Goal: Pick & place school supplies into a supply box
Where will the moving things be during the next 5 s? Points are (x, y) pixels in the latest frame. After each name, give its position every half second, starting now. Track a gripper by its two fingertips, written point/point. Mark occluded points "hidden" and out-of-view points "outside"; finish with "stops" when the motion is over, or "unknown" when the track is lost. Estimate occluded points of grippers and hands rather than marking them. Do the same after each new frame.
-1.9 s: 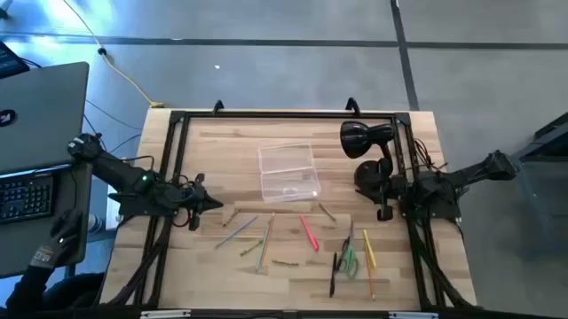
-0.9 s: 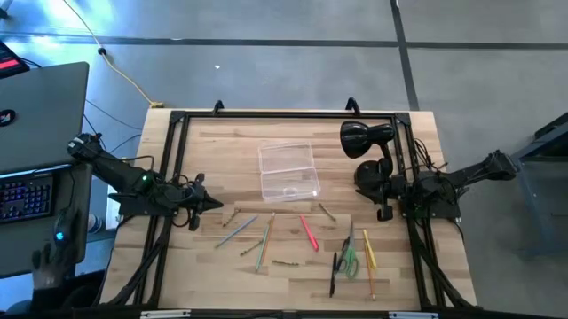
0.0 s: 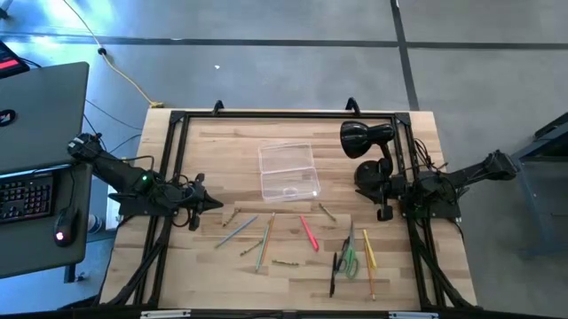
robot's left gripper: (223, 205)/(223, 206) (223, 205)/(223, 206) (223, 205)/(223, 206) (223, 205)/(223, 206) (227, 193)/(227, 195) (227, 194)/(227, 196) (227, 189)/(227, 190) (227, 190)/(227, 194) (225, 183)/(225, 190) (224, 179)/(225, 186) (224, 176)/(225, 183)
robot's right gripper: (355, 189)/(355, 184) (355, 190)/(355, 184) (355, 190)/(355, 184) (355, 190)/(355, 184) (355, 189)/(355, 184) (355, 189)/(355, 184) (355, 189)/(355, 184) (355, 190)/(355, 184) (357, 187)/(357, 182) (377, 190)/(376, 183) (375, 175)/(376, 169)

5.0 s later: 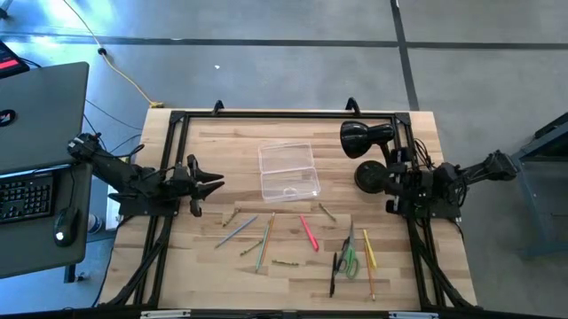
robot's left gripper: (224, 176)/(225, 183) (220, 168)/(221, 174) (222, 166)/(223, 173) (220, 161)/(223, 167) (221, 162)/(224, 169) (222, 165)/(224, 172) stops
robot's right gripper: (375, 175)/(376, 169) (363, 159)/(365, 152) (334, 171)/(337, 163) (325, 195)/(329, 188) (322, 211)/(326, 205) (322, 211)/(327, 205) (322, 211)/(327, 206) (323, 209)/(328, 204) (324, 210)/(326, 207) stops

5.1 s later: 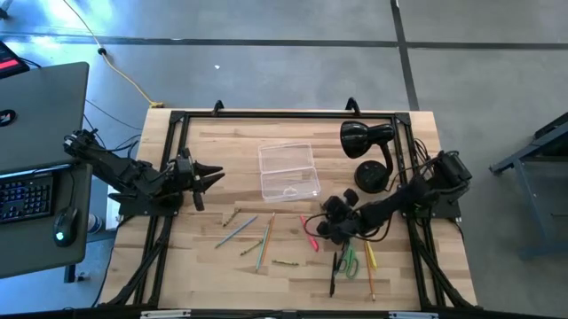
robot's left gripper: (223, 168)/(225, 175) (226, 172)/(228, 178) (228, 173)/(230, 180) (228, 173)/(230, 180) (228, 173)/(230, 179) (228, 173)/(230, 179) (226, 183)/(228, 189) (225, 196)/(227, 201) (231, 205)/(233, 211) stops
robot's right gripper: (323, 214)/(323, 214) (303, 228)/(303, 228) (289, 182)/(289, 182) (290, 181)/(290, 181) (293, 187)/(293, 185) (284, 186)/(287, 181) (273, 195)/(275, 189) (273, 197)/(275, 191) (276, 194)/(278, 188) stops

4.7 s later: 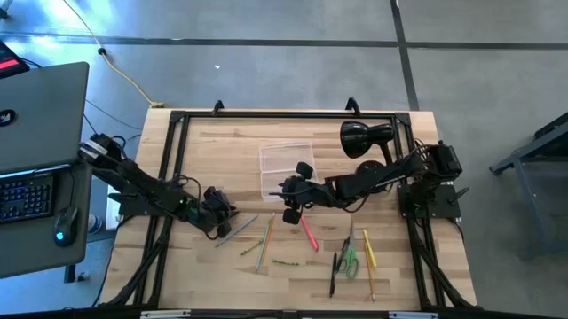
small gold pen: (231, 217) (238, 211) (246, 206) (262, 197) (279, 188) (296, 179) (300, 177) stops
robot's left gripper: (235, 208)/(238, 214) (235, 208)/(236, 209) (249, 206)/(249, 207) (267, 181)/(267, 182) (289, 174)/(290, 174) (296, 178)/(298, 182) (297, 173)/(299, 178) (284, 167)/(286, 172) (279, 167)/(281, 173) stops
robot's right gripper: (276, 194)/(279, 187) (277, 194)/(279, 187) (277, 194)/(279, 187) (289, 192)/(291, 186) (301, 203)/(303, 199) (302, 209)/(304, 205) (303, 209)/(305, 205) (312, 230)/(314, 226) (349, 250)/(352, 247) (374, 254)/(378, 252) (369, 252)/(374, 250)

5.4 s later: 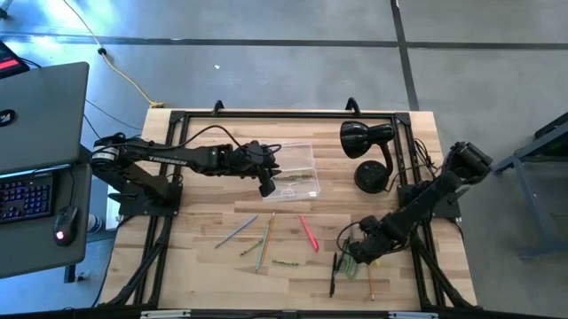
yellow pen: (370, 247) (370, 246) hidden (299, 179) hidden (292, 178) stops
robot's left gripper: (279, 166)/(281, 172) (275, 158)/(278, 164) (262, 143)/(265, 150) (261, 154)/(261, 161) stops
robot's right gripper: (372, 251)/(375, 249) (366, 244)/(367, 243) (319, 204)/(319, 203) (294, 173)/(294, 172) (295, 180)/(295, 180) (295, 189)/(296, 186) (296, 193)/(297, 186) (316, 225)/(319, 219) (352, 250)/(358, 248) (366, 274)/(371, 272) (368, 271)/(372, 269)

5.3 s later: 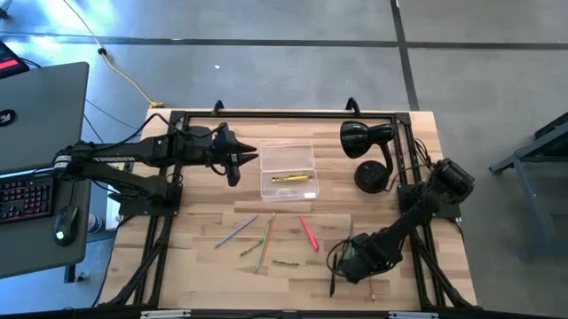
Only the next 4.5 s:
orange pencil: (369, 270) (368, 265) (367, 260) (362, 252) hidden hidden (304, 178) hidden hidden hidden
robot's left gripper: (256, 149)/(258, 156) (256, 149)/(258, 156) (256, 149)/(258, 156) (256, 149)/(258, 156) (256, 149)/(258, 156) (256, 150)/(258, 156) (257, 150)/(258, 156) (240, 149)/(241, 156) (231, 140)/(233, 147) (238, 143)/(240, 150)
robot's right gripper: (368, 267)/(372, 265) (367, 261)/(368, 261) (365, 253)/(365, 253) (359, 246)/(360, 246) (348, 219)/(348, 219) (337, 209)/(337, 209) (320, 187)/(320, 187) (288, 171)/(288, 171) (292, 182)/(292, 182) (292, 193)/(292, 189)

